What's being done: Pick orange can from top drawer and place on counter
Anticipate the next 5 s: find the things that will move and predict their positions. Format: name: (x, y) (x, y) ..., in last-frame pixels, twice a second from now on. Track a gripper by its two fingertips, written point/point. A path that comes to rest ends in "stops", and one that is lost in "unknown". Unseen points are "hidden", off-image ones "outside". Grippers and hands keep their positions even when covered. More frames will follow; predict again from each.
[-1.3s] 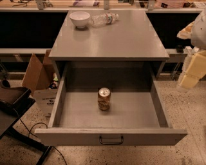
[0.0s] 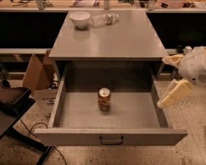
orange soda can: (104, 99) (104, 99) (104, 99) (104, 99) (104, 99) (104, 99) (104, 96) (107, 86) (110, 56) (110, 27) (109, 20)
robot gripper with yellow fingers: (159, 105)/(163, 60) (141, 104)/(144, 64) (128, 104)/(131, 68) (117, 105)/(122, 72) (107, 106)/(112, 78) (99, 105)/(103, 84) (98, 98)/(101, 84) (100, 87)/(103, 74) (103, 55)/(107, 42) (103, 24)/(108, 12) (102, 17)/(107, 7)

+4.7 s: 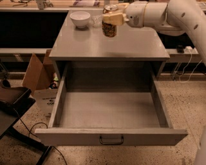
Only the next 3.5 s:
orange soda can: (110, 21) (110, 24) (112, 34) (112, 34) (113, 33) (116, 34) stops
robot gripper with yellow fingers: (103, 17)/(108, 6) (103, 20)/(108, 10) (106, 31)/(110, 22) (106, 31)/(110, 22) (105, 30)/(112, 20) (103, 27)/(119, 11) (107, 19)/(129, 3) (113, 12)/(134, 0)

